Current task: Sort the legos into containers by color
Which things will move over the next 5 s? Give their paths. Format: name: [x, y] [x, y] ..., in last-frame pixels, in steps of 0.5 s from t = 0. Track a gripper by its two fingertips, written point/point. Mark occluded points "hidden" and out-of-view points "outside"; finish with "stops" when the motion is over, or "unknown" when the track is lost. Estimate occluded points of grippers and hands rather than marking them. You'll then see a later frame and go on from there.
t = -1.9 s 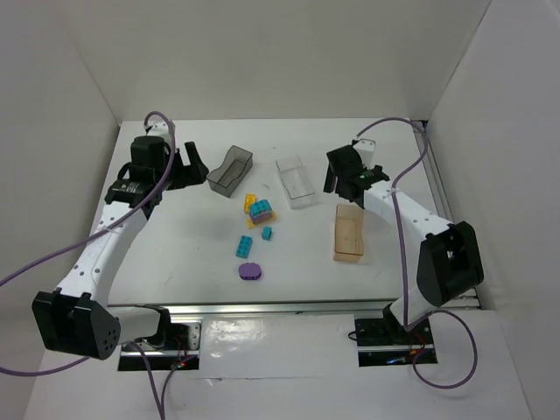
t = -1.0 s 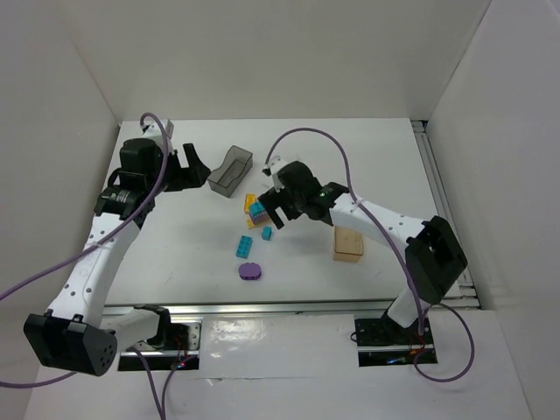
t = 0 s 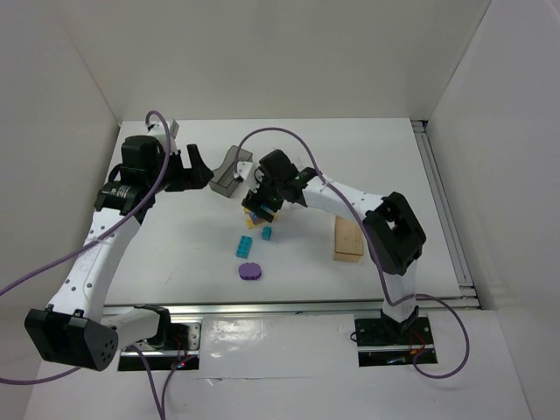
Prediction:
rounded teal lego: [261, 208] [251, 206] [250, 204] [263, 195] [270, 188] [271, 185] [270, 185] [270, 189] [276, 213] stops
long yellow lego plate: [262, 220] [254, 218] [251, 217] [258, 215] [261, 213] [259, 212] [258, 212] [253, 211] [252, 212] [232, 199] [225, 191]
purple and tan lego: [260, 215] [253, 213] [251, 213] [260, 207] [266, 203] [267, 202] [267, 203] [261, 202] [258, 203] [238, 193] [231, 186]
robot's left gripper: [180, 175]/[209, 173] [180, 176]/[209, 174] [181, 177]/[210, 176] [227, 188]/[244, 197] [251, 191]/[263, 203] [262, 197]/[265, 201] [264, 200]/[267, 204] [255, 198]/[259, 200] [252, 200]/[257, 201] [228, 189]/[236, 189] [221, 182]/[229, 181]
robot's right gripper: [259, 216]/[267, 195] [259, 212]/[264, 201] [258, 213]/[263, 204] [273, 203]/[277, 198] [276, 200]/[279, 195] [276, 199]/[278, 194] [275, 200]/[278, 193] [270, 205]/[275, 201] [270, 209]/[276, 205] [269, 201]/[288, 200] [272, 211]/[297, 214]

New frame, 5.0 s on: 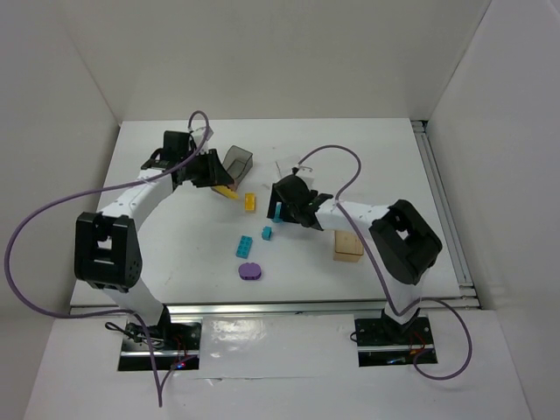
rounded teal lego: [279, 213] hidden hidden hidden [301, 191] hidden [304, 192] [304, 192] [304, 193] hidden [304, 192]
long yellow lego plate: [225, 191] [225, 216] [226, 233] stops
purple and tan lego: [231, 186] [236, 194] [240, 199] stops
small teal lego brick: [267, 233] [267, 233] [267, 233] [267, 233] [267, 233] [267, 233] [267, 233] hidden hidden hidden [287, 174]
robot's left gripper: [222, 182]/[230, 181] [223, 193]/[238, 190] [221, 190]/[235, 188] [220, 185]/[232, 184] [217, 189]/[232, 186] [208, 190]/[222, 187] [202, 193]/[217, 190] [203, 196]/[218, 192] [199, 196]/[223, 190] [198, 198]/[223, 193] [189, 196]/[214, 188]
robot's right gripper: [272, 212]/[297, 215] [273, 212]/[293, 215] [273, 208]/[290, 209] [307, 191]/[325, 194] [292, 179]/[316, 182] [269, 194]/[293, 192] [260, 231]/[281, 229] [268, 228]/[274, 227] [293, 186]/[299, 186] [278, 179]/[297, 179] [238, 235]/[263, 229]

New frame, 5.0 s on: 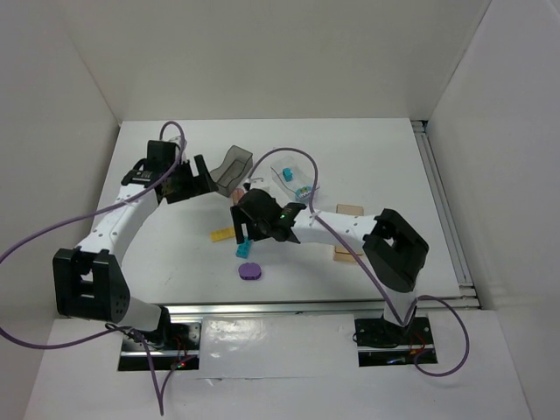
long yellow lego plate: [226, 233] [226, 233] [226, 232] [226, 231] [226, 231] [226, 231] [226, 231] [226, 231] [226, 231] [231, 229] [230, 175]
long teal lego brick: [244, 247] [241, 247] [238, 240] [239, 242] [238, 242] hidden hidden [292, 182] stops
robot's left gripper: [189, 196]/[214, 188] [178, 196]/[203, 185] [178, 201]/[203, 190] [178, 201]/[203, 191] [178, 201]/[203, 191] [178, 200]/[204, 190] [192, 202]/[215, 195] [206, 222]/[232, 223] [212, 231]/[236, 239] [229, 233]/[231, 233] [225, 174]/[228, 175]
robot's right gripper: [238, 235]/[263, 229] [234, 248]/[250, 244] [248, 231]/[251, 230] [232, 235]/[254, 225] [236, 252]/[250, 236] [241, 241]/[248, 232] [289, 188]/[299, 185] [285, 175]/[309, 173] [298, 165]/[324, 165] [306, 166]/[332, 167] [308, 170]/[333, 171]

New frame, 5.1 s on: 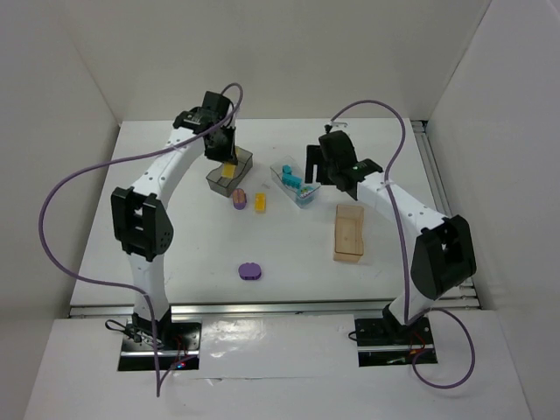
small yellow lego brick: [260, 202] [260, 202] [260, 202] [261, 201] [265, 197] [267, 196] [268, 197] [238, 171] [233, 171] stops
robot's left gripper: [227, 163]/[230, 163] [219, 162]/[243, 164] [245, 181]/[263, 183] [254, 201]/[271, 202] [254, 202]/[266, 202] [257, 191]/[280, 196] [267, 198]/[272, 199] [233, 166]/[238, 166] [217, 169]/[241, 166] [199, 136]/[227, 132] [190, 139]/[218, 134]
robot's right gripper: [310, 174]/[335, 175] [315, 183]/[340, 184] [315, 190]/[340, 190] [315, 193]/[340, 193] [317, 196]/[342, 196] [317, 197]/[342, 197] [318, 196]/[344, 197] [313, 199]/[339, 198] [263, 237]/[286, 224] [251, 289]/[265, 264] [246, 276]/[253, 264]

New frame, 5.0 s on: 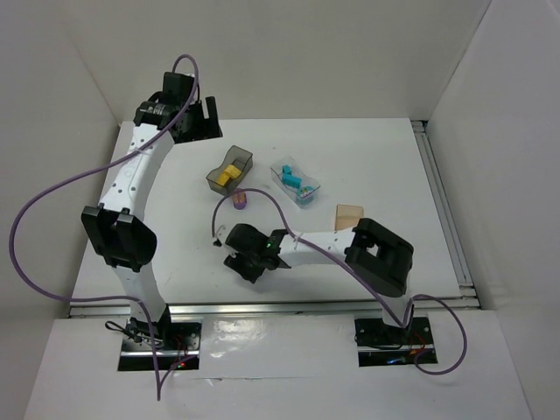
purple and tan lego: [240, 199] [240, 199] [240, 199] [240, 199] [240, 199] [247, 199] [262, 216] [264, 219] [264, 219] hidden [268, 217]
robot's left gripper: [190, 139]/[218, 134] [190, 147]/[219, 142] [201, 170]/[229, 167] [216, 190]/[243, 187] [232, 204]/[257, 201] [240, 199]/[254, 197] [252, 220]/[275, 220] [219, 197]/[248, 192] [200, 205]/[227, 196] [219, 203]/[242, 195] [250, 219]/[264, 214]
robot's right gripper: [246, 276]/[253, 264] [306, 205]/[324, 203] [350, 204]/[366, 208] [340, 215]/[365, 221] [338, 200]/[364, 205] [339, 202]/[365, 207] [307, 210]/[332, 210] [270, 225]/[293, 223] [252, 221]/[276, 217] [266, 227]/[278, 222] [266, 224]/[277, 217]

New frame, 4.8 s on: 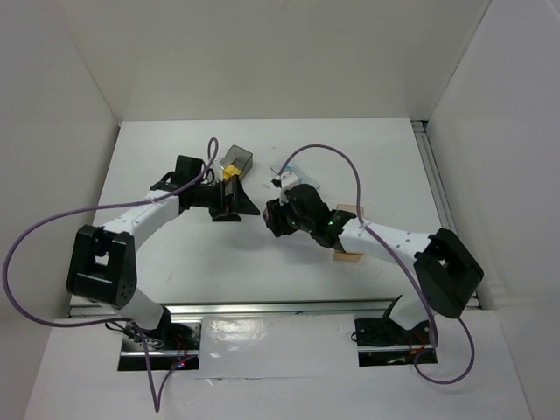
purple and tan lego: [269, 216] [267, 219] hidden [275, 221] [277, 221] [281, 220] [278, 216] [292, 212] [319, 209] [342, 221] [348, 231]
robot's left gripper: [241, 219]/[257, 213] [258, 218]/[268, 214] [265, 217]/[269, 215] [265, 219]/[268, 217] [275, 220]/[276, 220] [276, 216]/[277, 216] [276, 211]/[276, 212] [303, 195]/[306, 196] [316, 207]/[322, 206] [343, 216]/[349, 217] [338, 223]/[358, 226]
robot's right gripper: [267, 224]/[279, 217] [266, 227]/[277, 220] [266, 225]/[278, 218] [273, 218]/[291, 208] [279, 220]/[287, 214] [280, 219]/[285, 216] [292, 213]/[296, 212] [338, 216]/[347, 219] [342, 218]/[364, 224] [375, 198]/[399, 211] [379, 199]/[407, 215]

